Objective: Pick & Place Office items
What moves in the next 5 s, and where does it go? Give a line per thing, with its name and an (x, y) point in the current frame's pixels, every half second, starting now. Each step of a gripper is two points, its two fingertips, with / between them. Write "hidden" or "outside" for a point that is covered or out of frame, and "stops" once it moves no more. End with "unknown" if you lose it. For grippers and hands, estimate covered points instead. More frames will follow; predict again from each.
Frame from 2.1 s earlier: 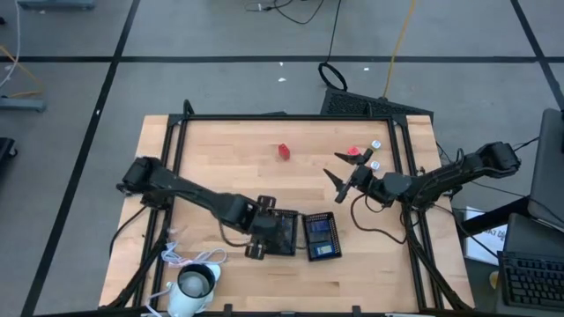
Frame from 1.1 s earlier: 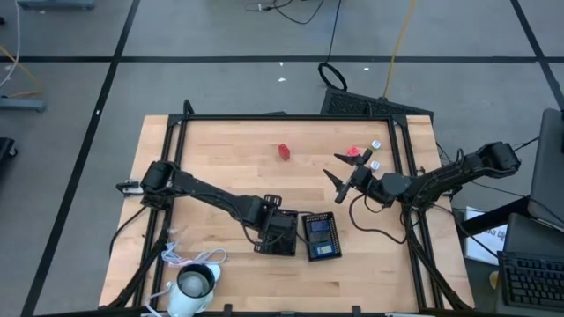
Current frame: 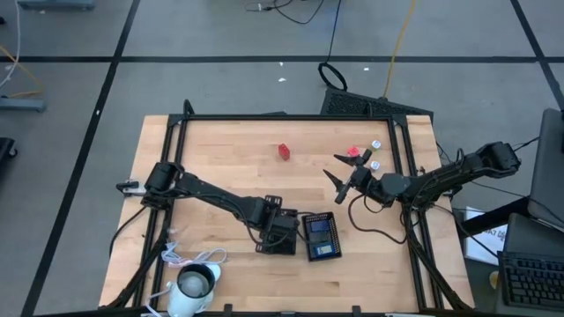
robot's left gripper: (276, 222)/(274, 229) (276, 215)/(274, 232) (279, 209)/(278, 229) (274, 192)/(273, 214) (252, 168)/(254, 188) (245, 159)/(249, 177) (247, 155)/(251, 172) (254, 156)/(261, 171) (256, 150)/(268, 160) (272, 135)/(284, 146) (275, 136)/(287, 147)
robot's right gripper: (325, 169)/(333, 156) (325, 169)/(333, 156) (325, 169)/(333, 156) (320, 186)/(324, 171) (340, 192)/(339, 177) (351, 197)/(350, 183) (359, 200)/(356, 186) stops

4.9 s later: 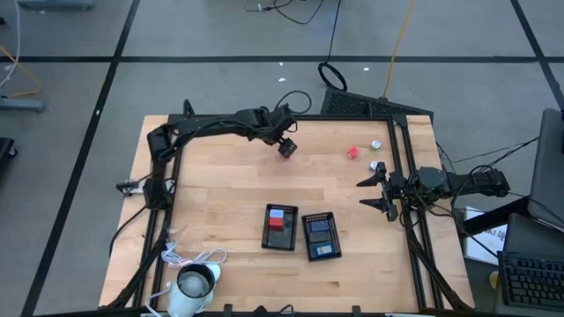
robot's left gripper: (275, 135)/(287, 145) (278, 135)/(281, 151) (287, 143)/(279, 158) (287, 143)/(280, 158) (286, 148)/(282, 157) (285, 149)/(283, 155) (283, 144)/(281, 152) (280, 145)/(279, 156) (280, 147)/(280, 152) (282, 151)/(282, 157) (284, 181)/(283, 188)

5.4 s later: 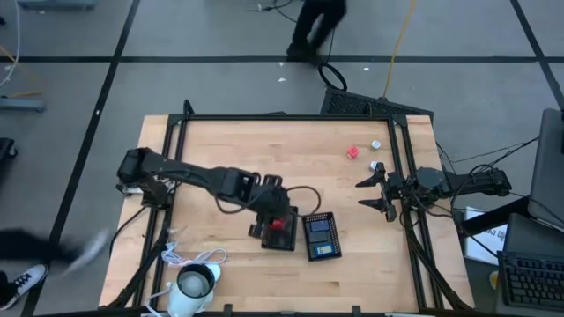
robot's left gripper: (281, 209)/(279, 217) (278, 231)/(276, 238) (276, 228)/(275, 236) (274, 231)/(274, 238) (275, 231)/(274, 238) (276, 235)/(275, 242) (277, 235)/(277, 244) (278, 235)/(277, 248) (282, 221)/(282, 234) (262, 174)/(256, 189) (215, 148)/(214, 164)

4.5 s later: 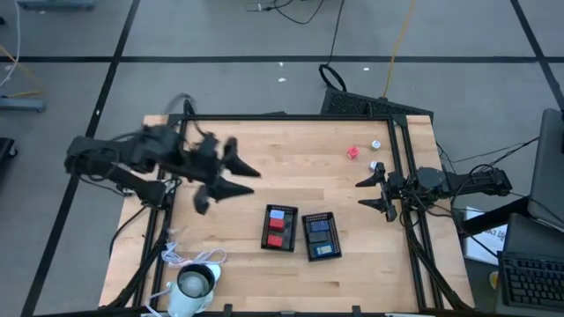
robot's left gripper: (262, 174)/(256, 189) (215, 148)/(214, 164) (234, 172)/(233, 186) (209, 156)/(209, 169) (216, 160)/(216, 171) (218, 163)/(220, 175) stops
robot's right gripper: (361, 200)/(358, 186) (361, 200)/(358, 186) (361, 200)/(358, 186) (361, 200)/(358, 186) (361, 200)/(358, 186) (361, 200)/(358, 186) (361, 200)/(358, 185) (365, 194)/(361, 180) (343, 175)/(349, 165) (348, 155)/(360, 146) (348, 155)/(358, 147)

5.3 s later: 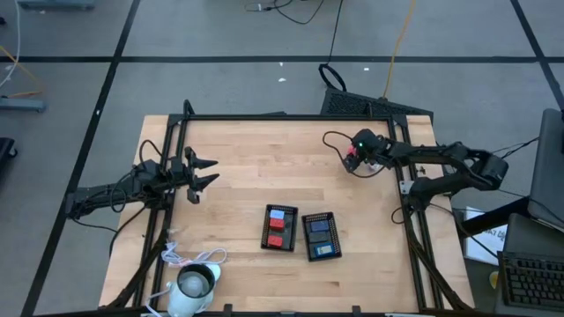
small pink bottle: (352, 152) (352, 152) (337, 158) (323, 167) (313, 186) (312, 200) (310, 203) (307, 202) (306, 200) stops
robot's left gripper: (218, 163)/(220, 175) (218, 163)/(220, 175) (218, 163)/(220, 175) (218, 163)/(220, 175) (218, 163)/(220, 175) (213, 160)/(211, 169) (222, 164)/(220, 171) (257, 179)/(259, 192) (297, 191)/(299, 208) (309, 191)/(311, 208) (312, 193)/(313, 202)
robot's right gripper: (349, 155)/(359, 148) (347, 154)/(352, 150) (332, 156)/(336, 151) (321, 168)/(323, 162) (313, 188)/(312, 181) (315, 207)/(313, 199) (314, 207)/(312, 199) (307, 204)/(306, 196) stops

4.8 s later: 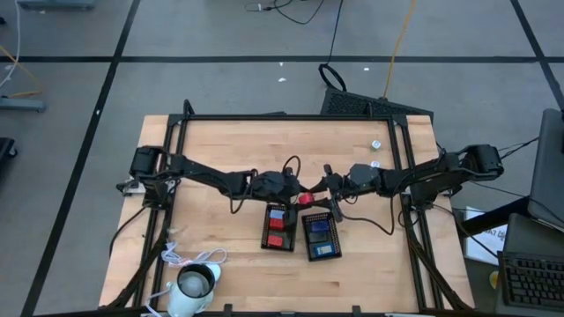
small pink bottle: (306, 199) (309, 195) (313, 193) (312, 183) (310, 184) (308, 185) (310, 188) stops
robot's left gripper: (311, 191)/(312, 205) (314, 192)/(314, 201) (322, 195)/(321, 204) (316, 181)/(316, 190) (315, 182)/(315, 191) (315, 183)/(315, 192) (315, 183)/(315, 193) (315, 182)/(315, 195) (321, 187)/(321, 197) (324, 184)/(324, 195) (319, 185)/(319, 197)
robot's right gripper: (307, 202)/(306, 194) (311, 196)/(311, 186) (322, 192)/(323, 181) (324, 185)/(324, 175) (310, 183)/(310, 173) (306, 180)/(306, 179) (308, 184)/(308, 184) stops

